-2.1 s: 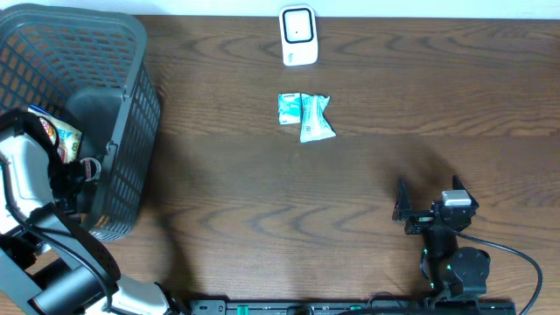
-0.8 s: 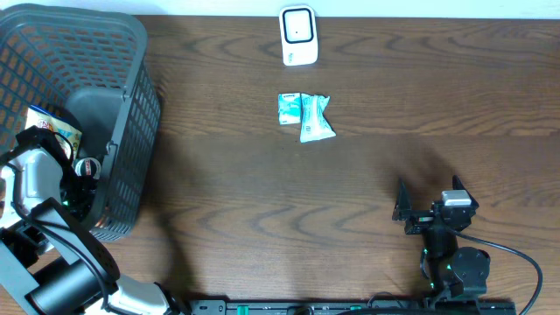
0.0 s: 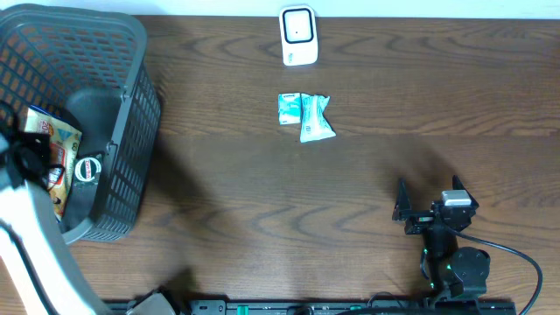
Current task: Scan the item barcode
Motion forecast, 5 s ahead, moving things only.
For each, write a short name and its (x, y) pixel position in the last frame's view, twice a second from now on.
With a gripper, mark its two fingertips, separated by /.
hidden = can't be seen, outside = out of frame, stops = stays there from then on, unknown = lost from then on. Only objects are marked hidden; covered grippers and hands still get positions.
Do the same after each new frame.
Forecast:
small orange tissue pack: hidden (76, 61) (240, 84) (260, 143) (261, 161) (261, 160) (261, 160) (261, 160) (261, 160) (262, 161) (259, 156)
robot's left gripper: (30, 158)/(30, 156) (72, 54)/(73, 52) (245, 82)/(247, 81) (252, 145)/(254, 144) (237, 147)/(268, 145) (217, 125)/(249, 119) (218, 154)/(252, 148) (226, 160)/(259, 156) (236, 160)/(257, 158) (241, 164)/(259, 162) (253, 167)/(255, 166)

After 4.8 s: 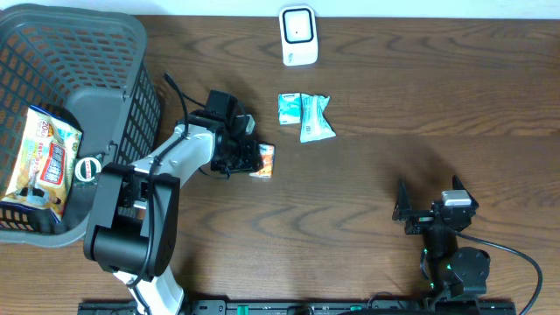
small orange tissue pack: (263, 161) (253, 149) (233, 117) (285, 121) (317, 124) (306, 124) (287, 125) (284, 134) stops
robot's left gripper: (243, 167)/(260, 166) (251, 163)/(252, 163) (225, 123)/(227, 123) (277, 129)/(278, 129) (311, 131)/(312, 131) (301, 128)/(302, 128) (283, 129)/(285, 129) (270, 140)/(293, 138) (237, 81)/(263, 78) (187, 81)/(235, 78) (72, 66)/(139, 39)

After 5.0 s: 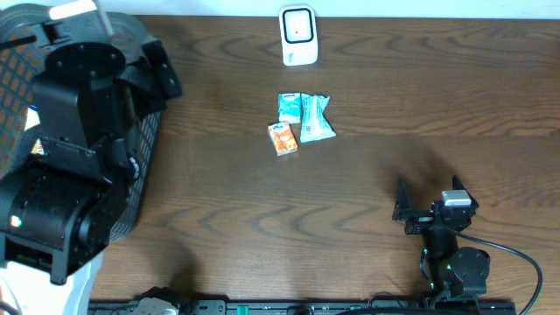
robot's left gripper: (72, 66)/(139, 39) outside/(18, 44) (18, 111)/(57, 73) (44, 121)/(81, 92) (51, 134)/(90, 110) (62, 141)/(102, 126) (67, 152)/(107, 138) (69, 162)/(107, 146) (77, 165)/(114, 150) (83, 163)/(115, 150) (85, 165)/(114, 153)

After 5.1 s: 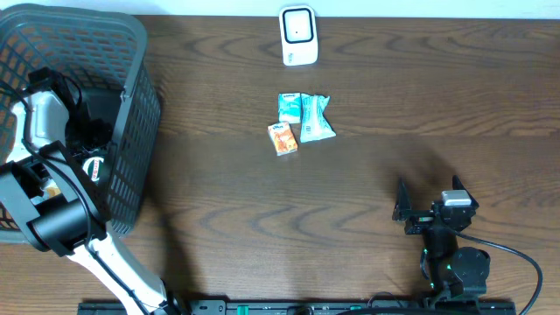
small dark box with round white logo: (94, 169) (99, 169) (100, 168) (100, 168) (100, 169) (101, 169) (106, 171) (114, 173) (114, 174) (115, 164) (102, 96)
large yellow printed packet: (43, 163) (43, 163) (43, 163) (43, 163) (43, 163) (43, 163) (47, 164) (53, 167) stops
robot's left gripper: (85, 165)/(114, 153) (96, 163)/(117, 153) (83, 147)/(107, 136) (77, 166)/(112, 154) (85, 164)/(114, 156) (100, 167)/(132, 157) (101, 172)/(141, 165) (115, 168)/(146, 168) (114, 169)/(138, 167) (109, 158)/(132, 151) (70, 82)/(97, 71)

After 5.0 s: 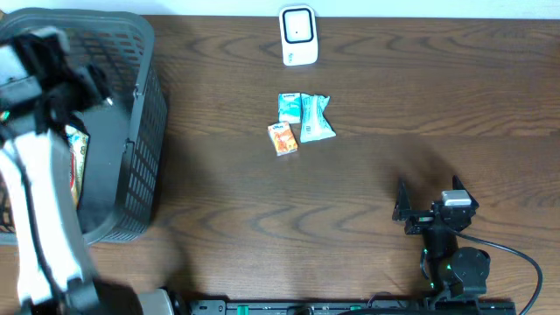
small dark box with round white logo: (102, 96) (106, 56) (174, 79) (241, 102) (251, 117) (254, 112) stops
robot's left gripper: (70, 82)/(97, 71) (68, 40)/(95, 31) (206, 47)/(227, 43) (233, 88)/(257, 85) (237, 106)/(259, 104) (239, 106)/(263, 103) (236, 98)/(266, 96) (192, 41)/(233, 45) (48, 54)/(98, 43) (4, 107)/(52, 90) (22, 135)/(63, 126)

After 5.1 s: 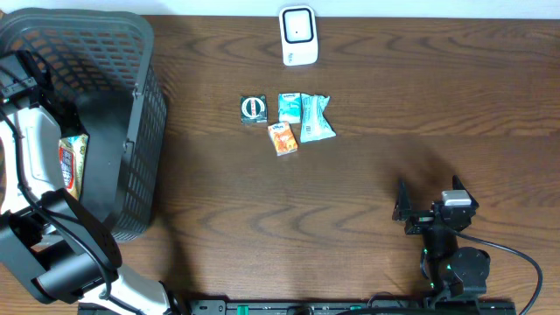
large yellow printed packet: (53, 167) (57, 169) (62, 167) (75, 156) (81, 150) (81, 150) (85, 155) (80, 146) (37, 74) (79, 54) (183, 57)
robot's left gripper: (23, 135)/(63, 127) (40, 148)/(76, 143) (60, 147)/(62, 147) (77, 112)/(78, 112) (32, 103)/(74, 83) (44, 138)/(88, 124) (71, 160)/(105, 153) (84, 146)/(87, 145) (26, 80)/(31, 78) (86, 49)/(89, 47) (207, 54)/(210, 53)

